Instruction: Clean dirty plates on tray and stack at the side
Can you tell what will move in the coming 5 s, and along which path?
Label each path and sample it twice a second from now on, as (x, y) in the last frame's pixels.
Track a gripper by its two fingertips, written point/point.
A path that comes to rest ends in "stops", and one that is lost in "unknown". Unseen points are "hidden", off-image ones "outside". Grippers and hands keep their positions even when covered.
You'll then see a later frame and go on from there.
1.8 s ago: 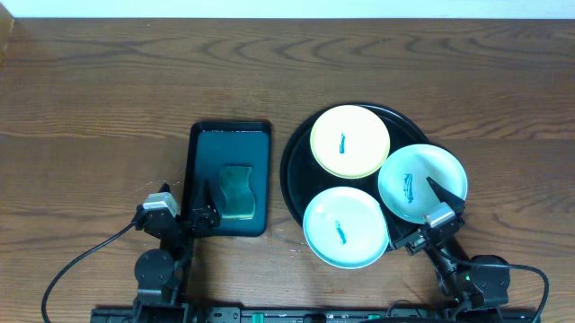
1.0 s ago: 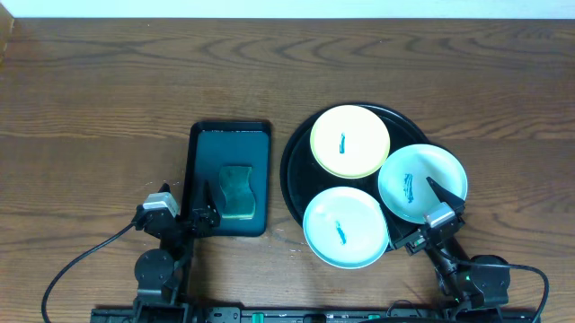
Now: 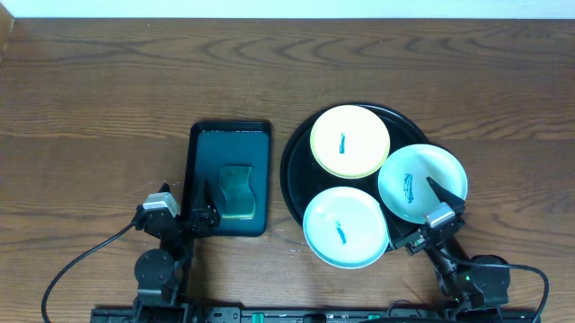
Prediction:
robot's left gripper: (167, 186)/(204, 181) (167, 186)/(204, 181) (167, 186)/(204, 181) (167, 186)/(204, 181) (186, 183)/(220, 184) (176, 169)/(214, 168) (188, 159)/(226, 150) (214, 190)/(237, 185) (242, 201)/(244, 201) (221, 191)/(240, 185) (229, 184)/(232, 184)
robot's right gripper: (382, 204)/(426, 180) (382, 204)/(426, 180) (382, 204)/(426, 180) (382, 204)/(426, 180) (377, 208)/(419, 180) (382, 204)/(424, 175) (374, 166)/(412, 151) (358, 173)/(388, 159) (360, 171)/(385, 161) (362, 169)/(388, 160) (363, 169)/(389, 161)

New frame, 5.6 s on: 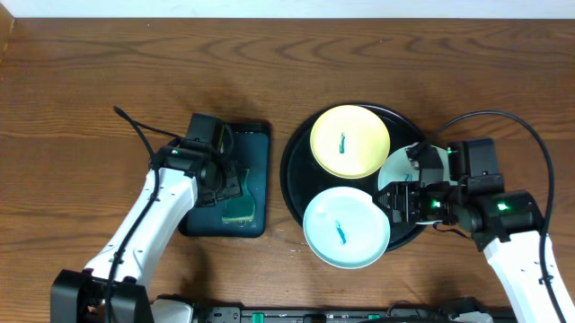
green and yellow sponge: (237, 195) (237, 197) (234, 190) (234, 185) (236, 183) (243, 179) (294, 179) (326, 189) (322, 185) (313, 177) (312, 180)
light blue plate: (346, 227) (346, 227) (345, 227) (340, 214) (338, 203) (339, 193) (339, 193) (336, 188) (333, 185) stops
yellow plate: (349, 142) (349, 142) (349, 142) (351, 141) (364, 138) (366, 138) (366, 138) (368, 137) (371, 138) (373, 139) (376, 140)
light blue plate: (422, 184) (422, 184) (422, 184) (422, 184) (427, 189) (431, 188) (434, 184) (432, 188) (428, 196) (423, 202) (423, 202)
robot's left gripper: (214, 191)/(235, 186) (234, 198)/(238, 197) (231, 195)/(234, 195) (232, 186)/(235, 186) (235, 185)/(238, 185) (244, 180)/(246, 179) (292, 178)/(294, 178) (331, 189)/(333, 189) (328, 192)/(331, 192) (299, 180)/(301, 180) (336, 175)/(338, 174)
robot's right gripper: (375, 198)/(398, 196) (375, 202)/(399, 201) (375, 225)/(392, 226) (373, 227)/(377, 227) (377, 197)/(377, 197) (371, 194)/(379, 195) (374, 190)/(380, 191) (372, 186)/(372, 186) stops

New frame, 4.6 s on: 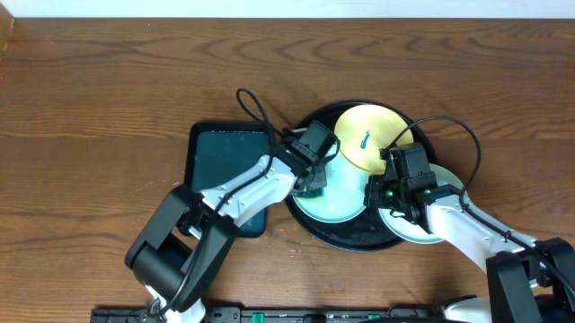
green and yellow sponge: (311, 176) (312, 181) (314, 185) (308, 187) (269, 178) (226, 176) (223, 180) (222, 193) stops
light blue plate: (331, 182) (331, 183) (331, 185) (332, 186) (330, 192) (331, 202) (355, 172) (348, 171) stops
robot's left gripper: (306, 176)/(309, 176) (337, 176)/(340, 175) (350, 195)/(352, 195) (304, 190)/(306, 189) (262, 170)/(265, 169) (215, 177)/(218, 176) (212, 182)/(224, 179) (210, 181)/(240, 173) (203, 185)/(239, 177) stops
robot's right gripper: (368, 189)/(368, 189) (370, 188)/(370, 188) (371, 188)/(371, 188) (369, 189)/(369, 189) (371, 197)/(371, 197) (373, 192)/(373, 192) (399, 167)/(399, 167) (388, 161)/(388, 161) (383, 161)/(383, 161) (378, 165)/(378, 165) (378, 165)/(378, 165)

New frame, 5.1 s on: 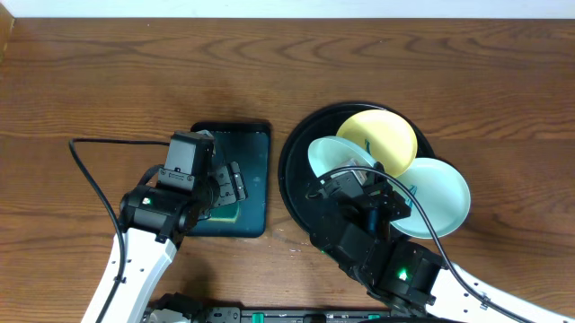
light blue plate: (346, 169) (345, 169) (344, 170) (399, 166) (483, 149) (505, 167) (499, 165) stops
yellow plate: (376, 145) (376, 145) (376, 145) (376, 145) (376, 145) (376, 145) (376, 145) (376, 145) (375, 146) (365, 160) (344, 181)
robot's right gripper: (378, 165)/(378, 165) (379, 165)/(379, 165) (378, 164)/(378, 164) (396, 172)/(396, 172) (512, 175)/(512, 175) (534, 203)/(534, 203) (488, 144)/(498, 157) (413, 165)/(430, 169) (409, 157)/(415, 159) (408, 160)/(408, 160) (379, 179)/(379, 179)

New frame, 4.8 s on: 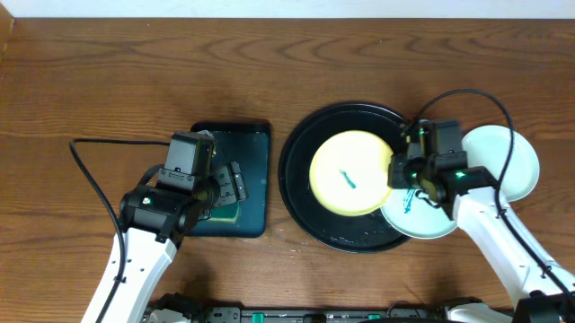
green and yellow sponge: (222, 196) (222, 196) (222, 196) (222, 196) (222, 193) (224, 192) (226, 192) (228, 191) (282, 183) (326, 177) (323, 179)
yellow plate: (352, 173) (332, 194) (332, 194) (334, 188) (336, 183) stops
light blue plate: (425, 198) (424, 198) (423, 199) (421, 203) (419, 207) stops
robot's left gripper: (205, 186)/(241, 177) (205, 186)/(241, 177) (206, 190)/(242, 181) (206, 192)/(241, 183) (216, 196)/(235, 191) (213, 197)/(237, 192) (216, 200)/(238, 194) (223, 207)/(225, 206) (285, 162)/(287, 162) (330, 189)/(332, 188) (337, 187)/(340, 186)
robot's right gripper: (394, 165)/(394, 165) (363, 181)/(374, 183) (370, 172)/(382, 170) (368, 179)/(368, 179) (375, 176)/(375, 176) (376, 177)/(376, 177) (376, 177)/(376, 177) stops

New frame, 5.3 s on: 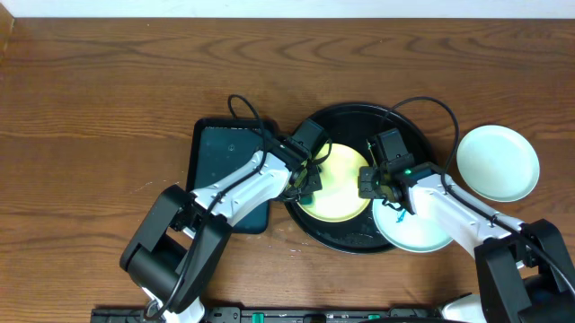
green and yellow sponge: (307, 181) (316, 175) (341, 178) (310, 180) (288, 175) (253, 179) (227, 193) (227, 197) stops
yellow plate: (333, 182) (329, 180) (331, 182) (331, 183) (321, 185) (327, 186) (331, 182) (333, 178) (335, 175) (336, 164) (338, 160)
light blue plate: (417, 212) (414, 218) (418, 214) (417, 214) (404, 219) (408, 218) stops
robot's left gripper: (299, 189)/(302, 188) (318, 181)/(320, 180) (347, 185)/(350, 185) (301, 189)/(304, 188) (277, 187)/(280, 186) (238, 169)/(243, 168) (212, 193)/(244, 183) (213, 200)/(246, 191) stops
robot's right gripper: (371, 181)/(371, 181) (368, 182)/(368, 182) (370, 182)/(370, 182) (369, 182)/(369, 182) (358, 184)/(358, 184) (372, 177)/(372, 177) (374, 156)/(375, 156) (367, 174)/(373, 173) (373, 161)/(373, 161) (379, 149)/(379, 149) (370, 151)/(370, 151)

